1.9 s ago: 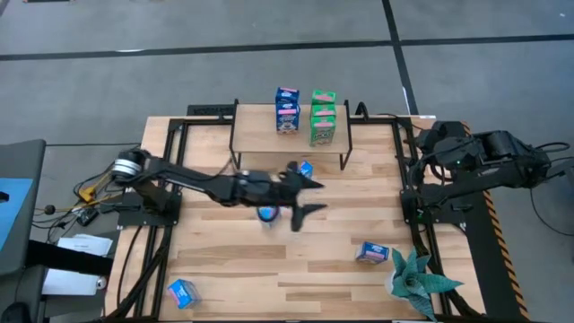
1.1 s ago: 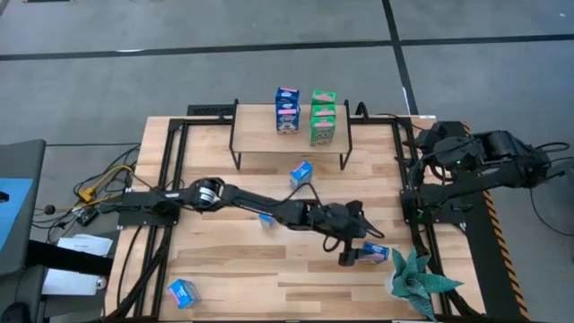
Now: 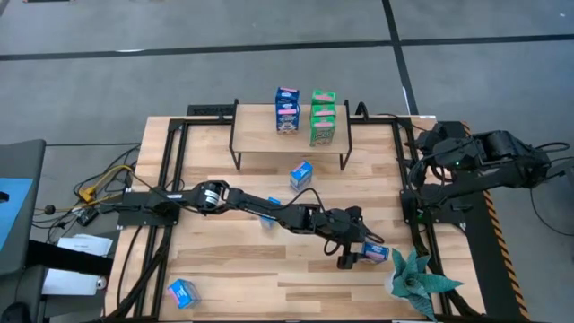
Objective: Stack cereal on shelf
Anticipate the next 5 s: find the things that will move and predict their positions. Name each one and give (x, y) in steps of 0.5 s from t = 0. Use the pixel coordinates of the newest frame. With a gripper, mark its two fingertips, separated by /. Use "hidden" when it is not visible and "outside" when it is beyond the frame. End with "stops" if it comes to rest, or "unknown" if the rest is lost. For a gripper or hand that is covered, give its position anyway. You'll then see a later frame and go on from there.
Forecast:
dark blue cereal box: (372, 253) (372, 253) (372, 253) (372, 253) (373, 252) (372, 250) (354, 226) (324, 188) (295, 149) (289, 139) (290, 137)
robot's left gripper: (374, 236)/(371, 258) (373, 237)/(370, 258) (372, 238)/(369, 258) (372, 241)/(369, 256) (371, 242)/(369, 254) (370, 240)/(369, 250) (370, 225)/(370, 235) (345, 177)/(346, 189) (290, 139)/(292, 151) (273, 134)/(277, 144) (282, 128)/(284, 137)

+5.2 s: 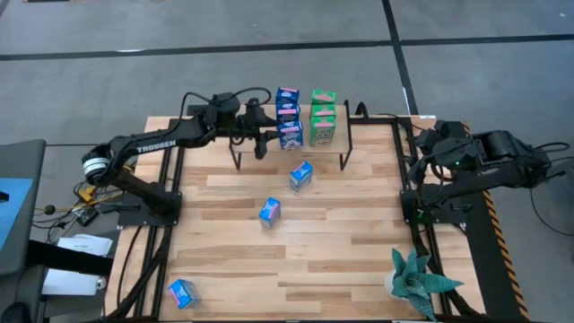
robot's left gripper: (283, 125)/(285, 133) (280, 125)/(282, 133) (280, 123)/(282, 132) (280, 122)/(282, 131) (279, 118)/(283, 133) (266, 118)/(274, 136) (279, 152)/(286, 171) (289, 163)/(299, 180) (292, 165)/(303, 180) (293, 166)/(305, 180) (296, 169)/(305, 180)

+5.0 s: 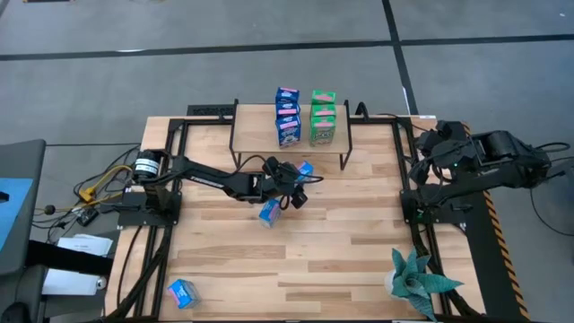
light blue cereal box: (302, 176) (302, 175) (318, 181) (290, 152) (246, 113) (253, 102) stops
robot's left gripper: (296, 169)/(305, 180) (297, 170)/(304, 178) (313, 174)/(318, 184) (282, 144)/(288, 155) (237, 107)/(243, 118) (240, 91)/(245, 100) (247, 84)/(250, 92) (249, 90)/(250, 98) (251, 91)/(251, 99) (249, 90)/(251, 100) (249, 86)/(251, 101)
robot's right gripper: (400, 157)/(409, 141) (400, 157)/(409, 141) (400, 157)/(410, 141) (401, 157)/(410, 141) (401, 156)/(410, 141) (400, 153)/(410, 137) (400, 151)/(410, 136) (401, 147)/(412, 132) stops

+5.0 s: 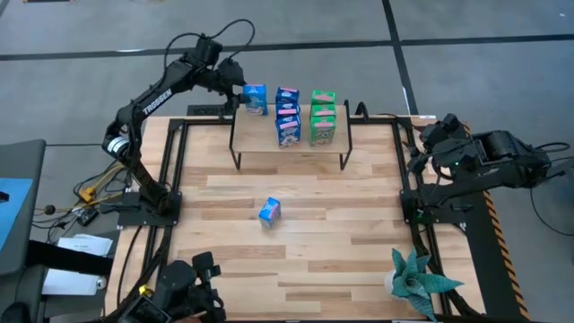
robot's left gripper: (249, 86)/(251, 101) (231, 100)/(236, 113) (229, 161)/(234, 174) (242, 183)/(252, 202) (260, 201)/(272, 216) (255, 203)/(269, 217) (244, 200)/(256, 212) (265, 205)/(274, 217) (269, 206)/(279, 217) (266, 205)/(277, 216) (266, 206)/(274, 214)

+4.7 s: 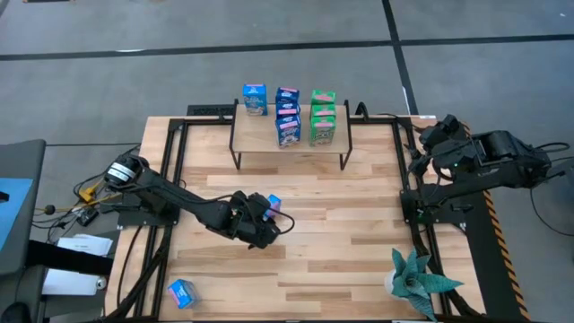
light blue cereal box: (270, 209) (271, 209) (264, 188) (236, 130) (249, 110) (253, 119) stops
robot's left gripper: (265, 205)/(276, 216) (267, 207)/(273, 213) (261, 185)/(267, 192) (228, 125)/(232, 132) (241, 102)/(242, 108) (248, 110)/(248, 116) (248, 107)/(249, 115) (246, 102)/(248, 116) (237, 93)/(241, 107) (229, 152)/(232, 165) (213, 211)/(221, 226)

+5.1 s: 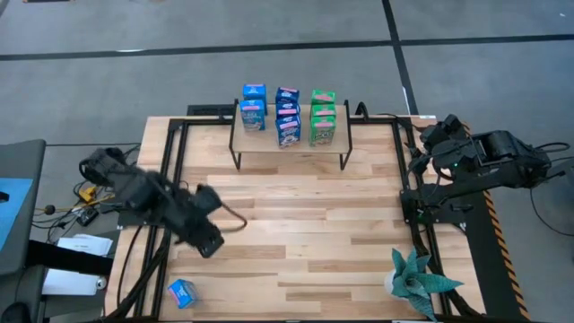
robot's left gripper: (211, 221)/(221, 235) (195, 271)/(211, 281) (160, 307)/(179, 313) (185, 290)/(203, 297) (186, 289)/(183, 310) (182, 288)/(171, 309) (178, 286)/(163, 303) (179, 276)/(164, 291) (186, 280)/(171, 295) stops

